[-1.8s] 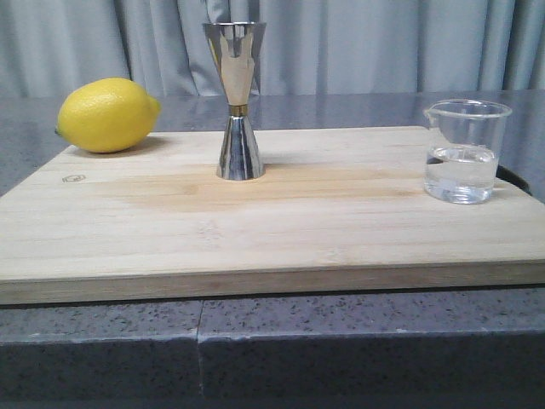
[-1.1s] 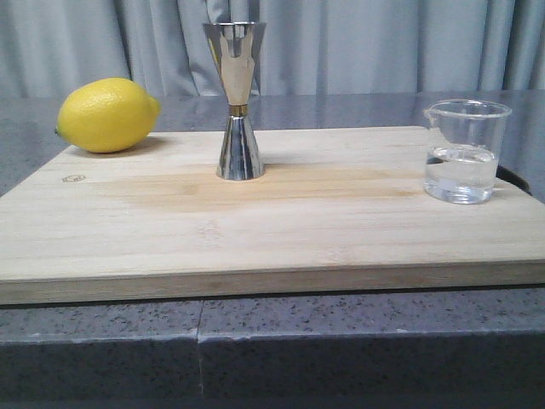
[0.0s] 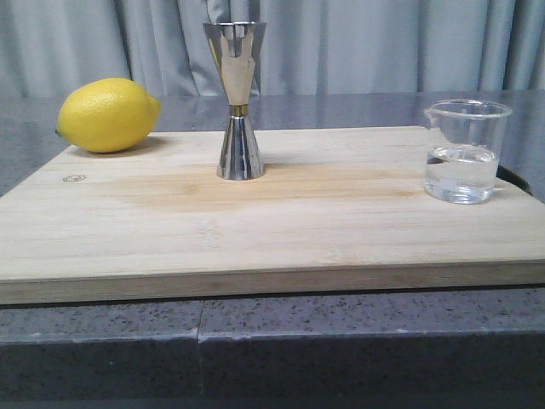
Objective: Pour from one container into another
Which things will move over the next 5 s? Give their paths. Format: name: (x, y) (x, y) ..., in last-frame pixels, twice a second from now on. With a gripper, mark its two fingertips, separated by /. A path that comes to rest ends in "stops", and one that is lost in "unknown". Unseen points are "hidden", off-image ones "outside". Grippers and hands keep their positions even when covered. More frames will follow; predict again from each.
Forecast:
robot's left gripper: outside outside outside outside outside outside outside (119, 56)/(133, 51) (199, 95)/(221, 95) (245, 100)/(265, 101) (255, 93)/(265, 93)

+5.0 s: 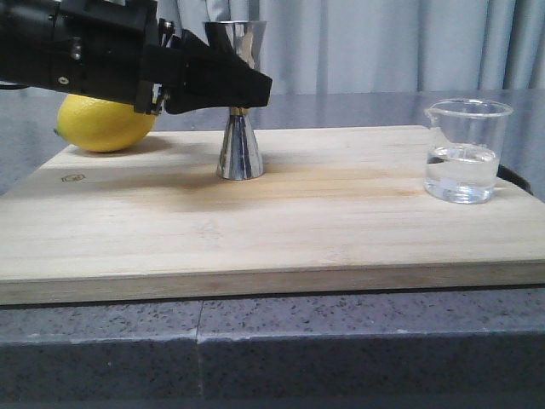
steel double-cone jigger: (238, 101) (249, 66) stops
small glass beaker: (465, 151) (465, 151) (465, 151) (465, 151) (465, 151) (465, 151) (466, 150) (466, 150) (431, 80) hidden hidden
robot's left gripper: (255, 93)/(265, 93) (272, 50)/(278, 47) stops
robot's right gripper: outside outside outside outside (443, 96)/(509, 78) (455, 147)/(525, 129) (430, 178)/(496, 155) (443, 169)/(484, 154) (417, 113)/(458, 102) outside outside

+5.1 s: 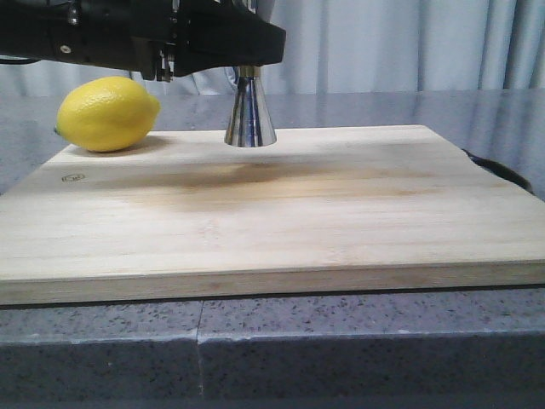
small glass beaker: hidden hidden hidden hidden hidden hidden hidden hidden (514, 2) (491, 57) (462, 125)
robot's right gripper: outside outside outside outside outside outside outside outside outside (489, 77)/(529, 65) (446, 143)/(482, 131)

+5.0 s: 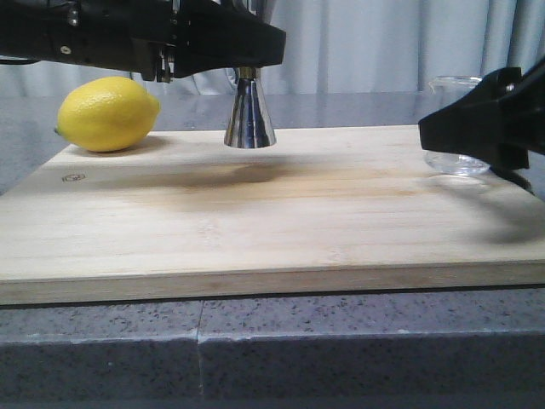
steel double-cone jigger: (249, 66) (249, 66) (249, 66) (249, 66) (249, 66) (249, 66) (249, 66) (249, 71) (250, 94) (250, 99) (250, 101)
small glass beaker: (462, 125) (468, 141) (473, 151) stops
robot's left gripper: (272, 49)/(279, 46) (272, 49)/(279, 46) (272, 49)/(279, 46) (272, 49)/(279, 46) (272, 49)/(279, 46) (272, 49)/(279, 46) (272, 49)/(279, 46) (272, 49)/(279, 46) (274, 81)/(281, 80) (275, 93)/(281, 94) (272, 91)/(284, 93)
robot's right gripper: (446, 143)/(482, 131) (452, 174)/(486, 157) (445, 189)/(499, 163) (534, 184)/outside outside outside stops

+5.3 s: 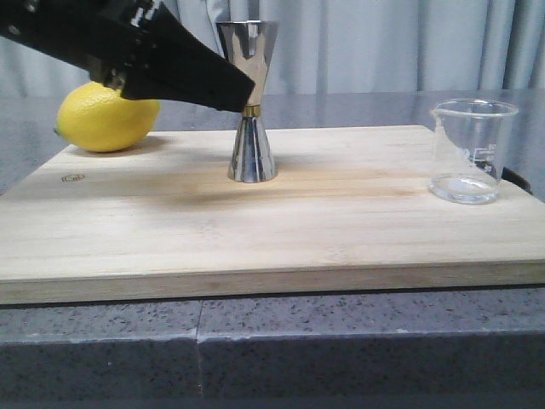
robot's left gripper: (229, 86)/(241, 94) outside outside stops

